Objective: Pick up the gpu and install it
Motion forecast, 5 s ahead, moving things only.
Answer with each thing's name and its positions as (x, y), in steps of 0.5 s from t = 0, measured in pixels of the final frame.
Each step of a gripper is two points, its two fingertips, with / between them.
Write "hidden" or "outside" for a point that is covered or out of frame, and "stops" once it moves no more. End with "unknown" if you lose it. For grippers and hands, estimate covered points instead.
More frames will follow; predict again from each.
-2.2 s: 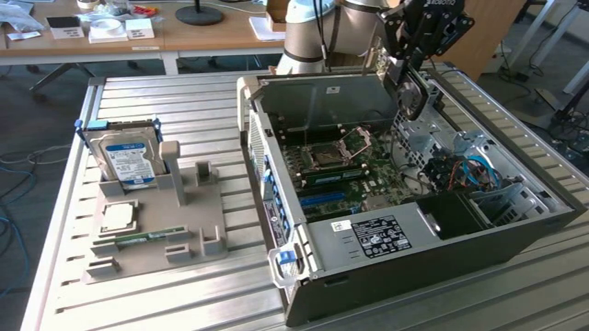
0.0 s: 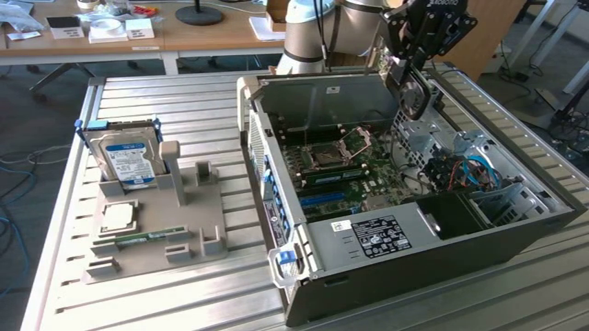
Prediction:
green graphics card with black fan: (401, 79) (403, 79) (405, 79) (407, 79) (410, 79) (411, 79) (411, 79) (414, 78) (419, 78) (424, 78) (426, 78)
gripper: (408, 78)/(398, 78) (410, 77)/(400, 78) (411, 77)/(401, 78) (414, 77)/(404, 78) (417, 77)/(407, 78) (417, 77)/(407, 78) (417, 77)/(407, 78) (419, 77)/(409, 77) (425, 76)/(415, 77) (431, 76)/(422, 76) (433, 75)/(424, 76)

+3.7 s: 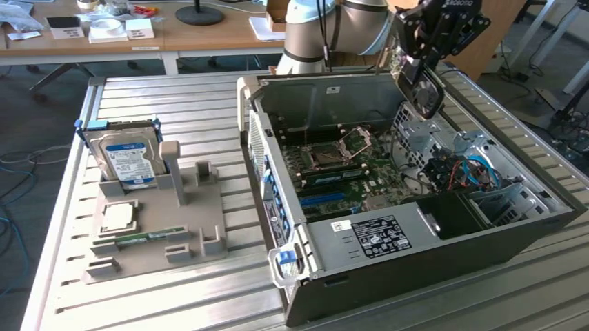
gripper: (421, 77)/(412, 77) (427, 76)/(418, 77) (433, 76)/(423, 76) (433, 75)/(424, 76) (433, 76)/(424, 76) (432, 78)/(423, 78) stops

